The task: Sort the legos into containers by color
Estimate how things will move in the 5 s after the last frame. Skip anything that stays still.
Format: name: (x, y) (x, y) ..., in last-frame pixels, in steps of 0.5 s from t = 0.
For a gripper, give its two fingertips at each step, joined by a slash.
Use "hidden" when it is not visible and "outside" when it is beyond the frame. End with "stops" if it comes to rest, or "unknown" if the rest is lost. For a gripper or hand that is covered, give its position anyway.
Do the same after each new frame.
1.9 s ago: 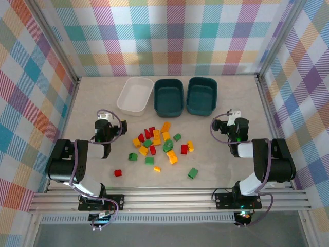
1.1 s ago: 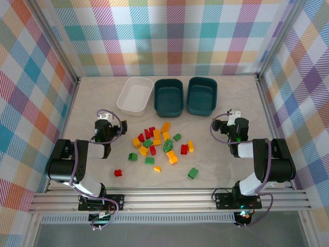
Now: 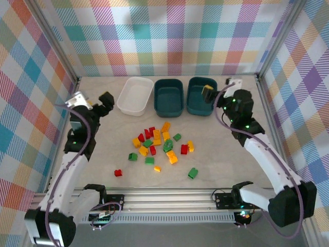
narrow yellow lego brick: (191, 146) (191, 146) (191, 146) (192, 145) (193, 143) hidden (203, 100) (202, 102) hidden (201, 103) (201, 103)
robot's left gripper: (92, 102)/(107, 93) (113, 145)/(124, 133) (135, 138)/(148, 131) (134, 140)/(148, 132) (134, 140)/(148, 133) (137, 141)/(150, 134) (146, 147)/(161, 141) (151, 139)/(165, 134) (141, 135)/(157, 130) (118, 149)/(133, 138) (120, 152)/(133, 141)
robot's right gripper: (208, 87)/(227, 87) (194, 129)/(203, 130) (189, 144)/(194, 144) (188, 144)/(192, 144) (190, 141)/(194, 141) (190, 122)/(193, 122) (202, 99)/(205, 100) (201, 95)/(206, 96) (201, 97)/(210, 99) (173, 134)/(184, 132) (176, 140)/(186, 137)

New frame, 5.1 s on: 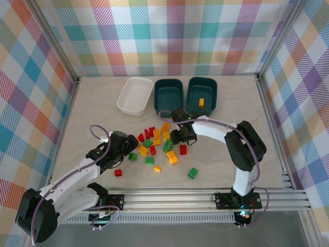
robot's left gripper: (119, 153)/(133, 141) (119, 153)/(132, 141) (124, 154)/(137, 143) (126, 152)/(140, 141) (112, 163)/(127, 151) (110, 177)/(123, 168) (115, 173)/(123, 168) (118, 170)/(124, 167) (126, 132)/(132, 129) (130, 102)/(134, 99) (132, 103)/(143, 97)
robot's right gripper: (175, 141)/(186, 137) (177, 136)/(183, 134) (168, 110)/(173, 109) (168, 101)/(174, 100) (167, 101)/(177, 99) (173, 120)/(183, 119) (180, 129)/(189, 128) (181, 130)/(190, 129) (195, 127)/(205, 129) (206, 124)/(219, 128) (209, 123)/(224, 130)

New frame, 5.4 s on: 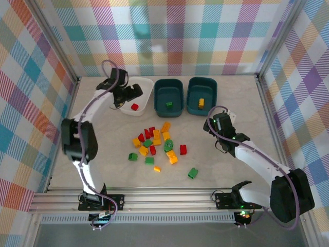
large yellow lego brick: (172, 157) (172, 157) (172, 157) (172, 157) (172, 158) hidden hidden (202, 92) (202, 90) stops
robot's left gripper: (122, 101)/(138, 93) (113, 108)/(126, 98) (124, 112)/(136, 103) (134, 111)/(146, 102) (138, 111)/(150, 103) (124, 114)/(137, 105) (125, 132)/(139, 122) (133, 143)/(148, 136) (132, 141)/(148, 134) (127, 142)/(143, 134) (125, 146)/(140, 137)
robot's right gripper: (210, 122)/(225, 129) (195, 126)/(208, 129) (167, 146)/(179, 141) (165, 155)/(176, 149) (166, 156)/(174, 152) (170, 155)/(175, 153) (181, 119)/(186, 117) (206, 93)/(211, 94) (198, 89)/(210, 91) (189, 123)/(202, 123) (187, 165)/(205, 169)

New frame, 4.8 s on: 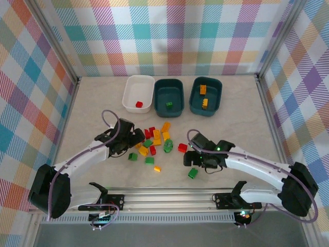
green lego brick: (193, 173) (192, 173) (191, 173) hidden hidden (162, 89) stops
robot's left gripper: (125, 145)/(140, 136) (124, 148)/(140, 138) (123, 147)/(138, 138) (120, 147)/(136, 138) (126, 152)/(140, 144) (126, 155)/(140, 150) (130, 153)/(141, 148) (124, 149)/(137, 145) (125, 157)/(137, 154) (127, 159)/(135, 157) (130, 150)/(137, 148)
robot's right gripper: (188, 160)/(205, 162) (186, 169)/(199, 173) (184, 164)/(190, 165) (174, 108)/(179, 109) (168, 89)/(175, 90) (175, 100)/(186, 101) (192, 110)/(204, 111) (199, 112)/(211, 115) (200, 119)/(211, 123) stops

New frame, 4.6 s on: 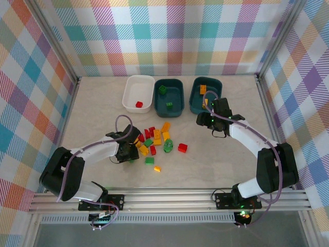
green lego brick: (131, 159) hidden (166, 103) hidden (161, 110) stops
yellow lego brick: (157, 134) (157, 134) (157, 134) (157, 134) (157, 134) (157, 134) (157, 139) (158, 144) (158, 150) stops
robot's left gripper: (127, 158)/(135, 157) (131, 145)/(139, 143) (154, 111)/(160, 109) (159, 101)/(174, 98) (142, 126)/(154, 124) (142, 131)/(149, 130) (140, 130)/(146, 129) (139, 131)/(146, 130) (140, 126)/(152, 123) (148, 125)/(157, 123) (149, 126)/(157, 125)

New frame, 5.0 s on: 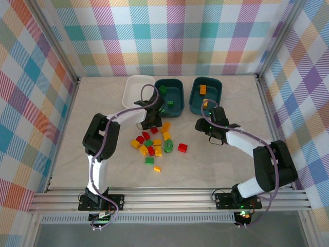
red lego brick: (154, 129) (154, 130) (148, 106) (137, 95) (143, 103) (145, 105) (145, 105) (145, 105) (145, 105) (145, 105) hidden
orange-yellow lego brick: (166, 127) (171, 126) (175, 127) (176, 128) (176, 128) (176, 128) (176, 128) hidden hidden (176, 128) (176, 128)
robot's left gripper: (149, 126)/(157, 125) (150, 128)/(156, 127) (148, 111)/(154, 110) (130, 90)/(135, 88) (130, 98)/(143, 93) (125, 144)/(138, 138) (112, 152)/(127, 143) (112, 152)/(127, 142) (111, 151)/(127, 141) (115, 157)/(129, 146) (116, 155)/(131, 144)
robot's right gripper: (198, 125)/(209, 129) (198, 125)/(209, 129) (198, 125)/(209, 129) (198, 125)/(209, 129) (198, 125)/(209, 129) (191, 127)/(201, 130) (178, 134)/(192, 136) (179, 147)/(190, 148) (175, 139)/(183, 138) (144, 110)/(151, 108) (142, 95)/(152, 93)

